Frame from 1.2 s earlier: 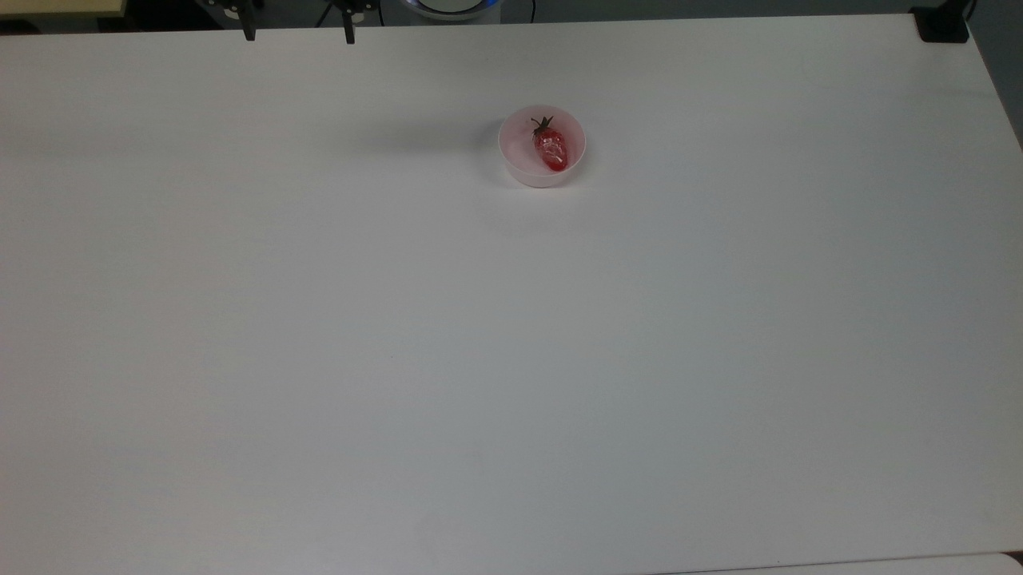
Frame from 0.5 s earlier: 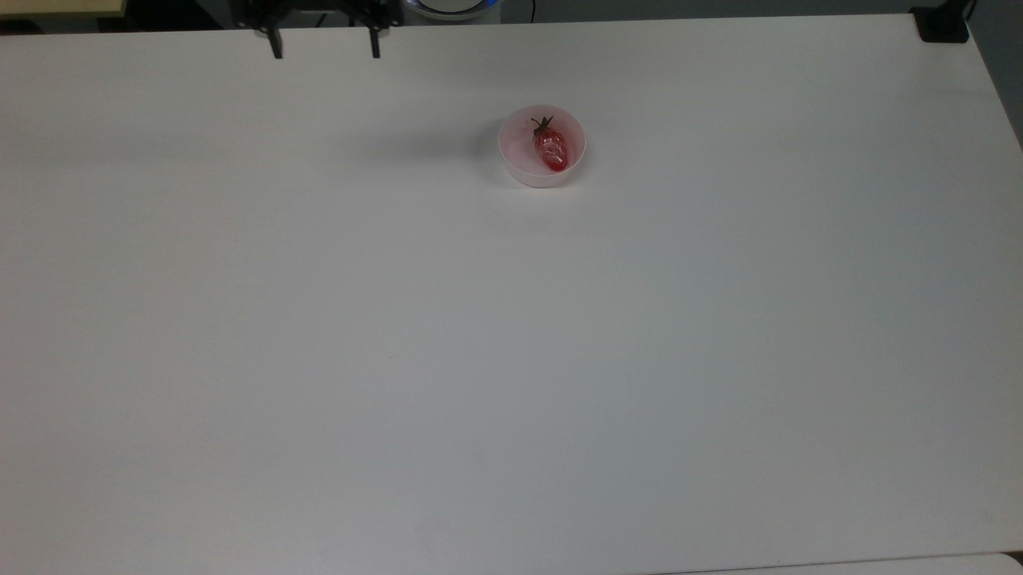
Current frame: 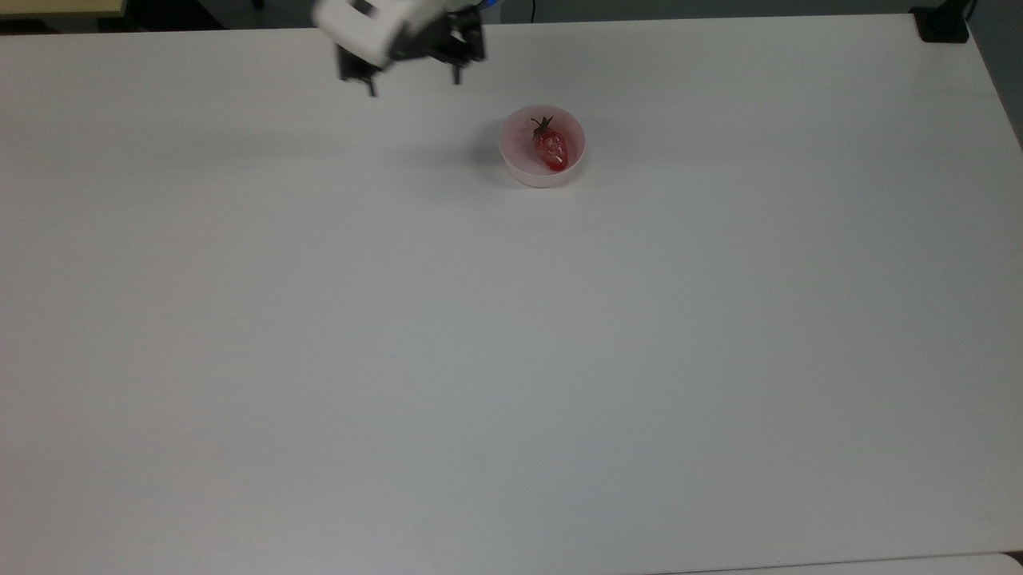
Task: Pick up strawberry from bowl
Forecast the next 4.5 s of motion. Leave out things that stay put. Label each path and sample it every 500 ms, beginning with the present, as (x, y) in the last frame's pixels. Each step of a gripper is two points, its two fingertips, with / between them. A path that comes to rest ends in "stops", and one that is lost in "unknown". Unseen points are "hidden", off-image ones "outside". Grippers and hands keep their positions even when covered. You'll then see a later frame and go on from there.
red strawberry: (550, 145) (550, 145) hidden hidden hidden hidden hidden (380, 148) (301, 187) (309, 193)
gripper: (382, 96)/(457, 86) (485, 123)/(548, 110) (518, 150)/(573, 136) (525, 165)/(569, 153) (531, 159)/(555, 153) (522, 137)/(548, 130) (484, 128)/(512, 122) (354, 139)/(384, 136) (292, 192)/(325, 189) (265, 193)/(331, 188)

